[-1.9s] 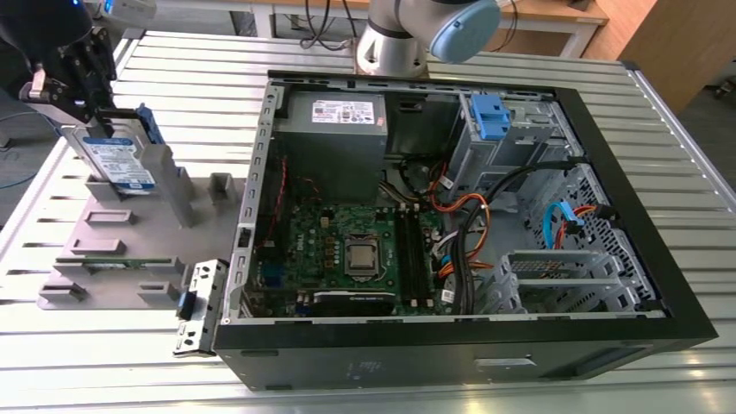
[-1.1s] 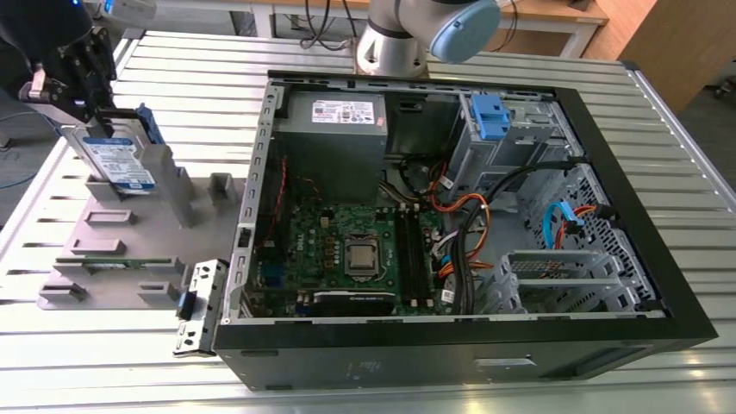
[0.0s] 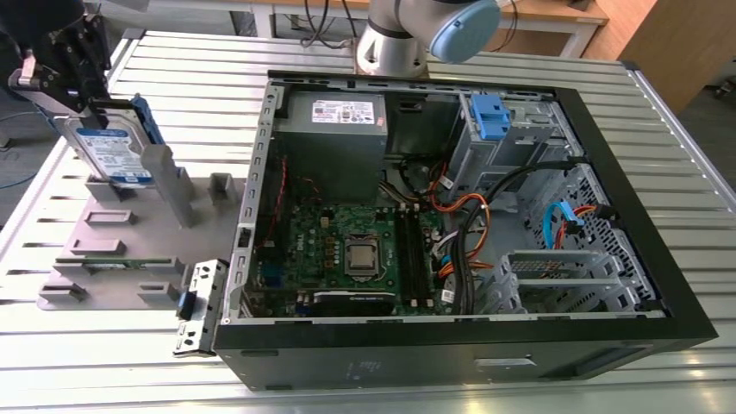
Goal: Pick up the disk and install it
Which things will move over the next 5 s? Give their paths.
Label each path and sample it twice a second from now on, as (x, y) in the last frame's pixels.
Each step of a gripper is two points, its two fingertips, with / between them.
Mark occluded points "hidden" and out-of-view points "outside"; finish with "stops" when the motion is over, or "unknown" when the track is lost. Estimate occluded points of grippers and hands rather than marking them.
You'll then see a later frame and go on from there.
hard disk in blue caddy: (117, 146) (117, 145) (115, 144) (114, 141) (112, 138) (110, 135) (109, 134) stops
gripper: (108, 115)/(100, 129) (108, 114)/(99, 129) (107, 114)/(99, 128) (106, 111)/(97, 125) (104, 107)/(95, 121) (101, 102)/(92, 117) (99, 100)/(90, 114) stops

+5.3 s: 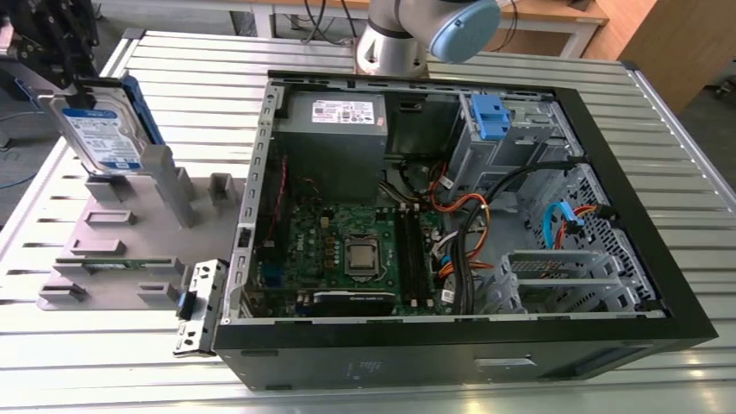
hard disk in blue caddy: (106, 129) (105, 127) (105, 127) (104, 125) (103, 123) (101, 121) (100, 118) (98, 116) (97, 114) stops
gripper: (97, 95)/(87, 109) (96, 94)/(86, 108) (95, 93)/(86, 107) (94, 92)/(85, 106) (92, 88)/(82, 102) (90, 84)/(79, 98) (87, 80)/(77, 94) (87, 79)/(76, 93) (86, 78)/(76, 92) stops

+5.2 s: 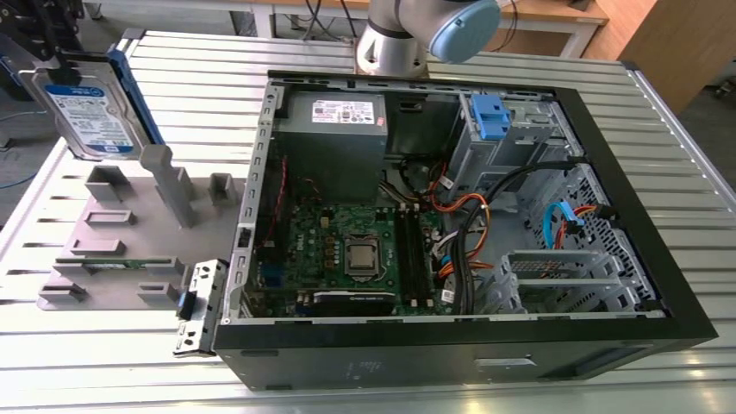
hard disk in blue caddy: (94, 109) (94, 107) (93, 106) (92, 104) (91, 103) (90, 101) (89, 100) stops
gripper: (83, 73)/(72, 87) (81, 70)/(70, 84) (81, 69)/(70, 83) (80, 68)/(69, 82) (78, 65)/(67, 79) (77, 63)/(66, 77) (76, 61)/(64, 75) stops

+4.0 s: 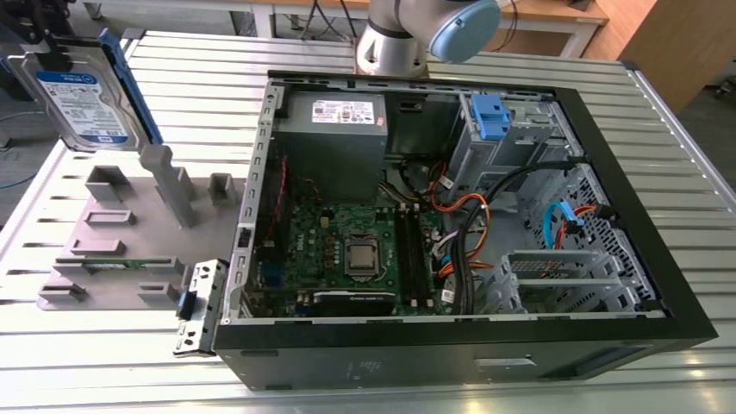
hard disk in blue caddy: (87, 98) (87, 97) (86, 96) (85, 95) (84, 91) (81, 86) (79, 83) (78, 81) stops
gripper: (74, 59)/(63, 73) (74, 58)/(62, 72) (74, 58)/(62, 72) (73, 56)/(61, 70) (70, 51)/(58, 65) (66, 45)/(54, 59) (63, 40)/(50, 53) stops

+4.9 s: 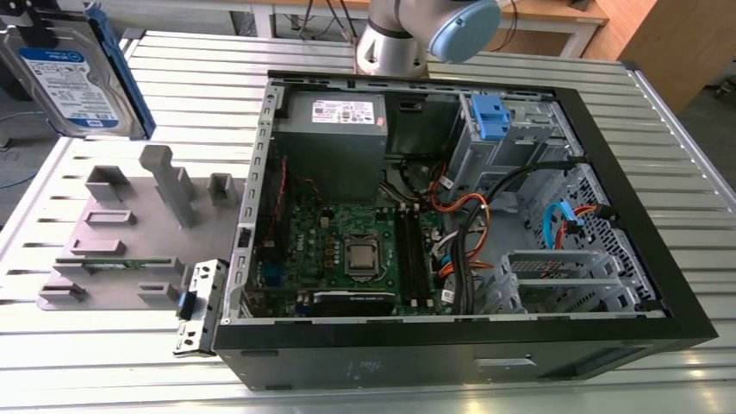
hard disk in blue caddy: (76, 78) (75, 76) (74, 74) (72, 72) (72, 71) (70, 68) (69, 65) stops
gripper: (60, 35)/(48, 49) (59, 33)/(46, 47) (57, 30)/(44, 44) (56, 28)/(43, 42) (55, 26)/(41, 39) (53, 23)/(39, 36) (51, 19)/(37, 33) (50, 17)/(36, 31) (49, 16)/(35, 30) stops

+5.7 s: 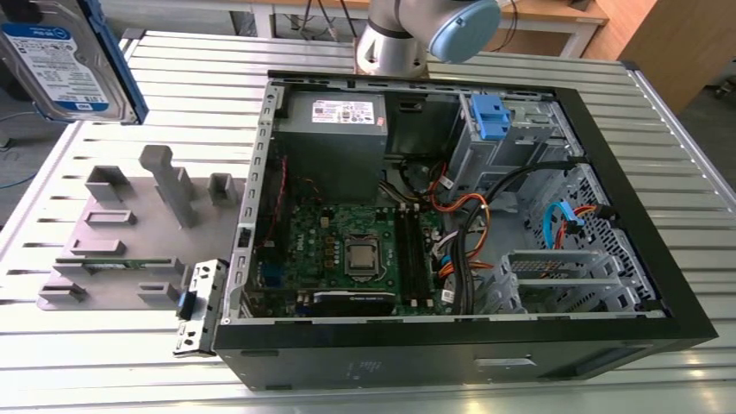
hard disk in blue caddy: (64, 59) (61, 54) (57, 46) (51, 36) (46, 28) (42, 21) (39, 15) (39, 14) (42, 14) (46, 14) (50, 14)
gripper: (46, 11)/(32, 25) (42, 5)/(27, 18) outside/(20, 7) outside outside outside outside outside outside outside outside

